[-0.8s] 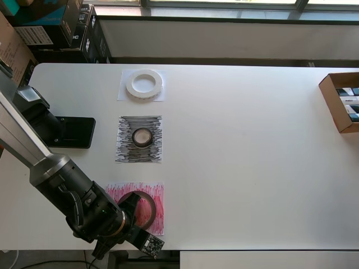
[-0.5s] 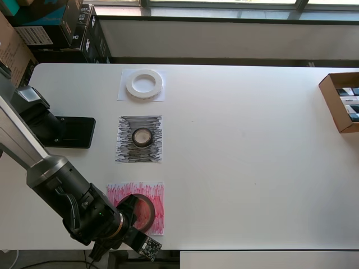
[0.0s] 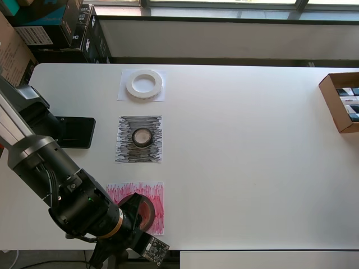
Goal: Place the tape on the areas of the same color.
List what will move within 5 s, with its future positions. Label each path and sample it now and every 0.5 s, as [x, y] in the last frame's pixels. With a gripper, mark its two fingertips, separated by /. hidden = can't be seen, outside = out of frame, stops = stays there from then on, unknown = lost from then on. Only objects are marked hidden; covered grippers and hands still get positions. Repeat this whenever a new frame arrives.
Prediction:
robot's right gripper: [135, 229]/[130, 240] [171, 172]/[169, 182] [184, 90]/[186, 97] [164, 55]/[168, 60] [140, 58]/[141, 60] [102, 60]/[102, 61] [81, 69]/[81, 70] [81, 77]/[81, 78] [91, 79]/[90, 80] [97, 85]/[96, 85] [97, 85]/[97, 85]

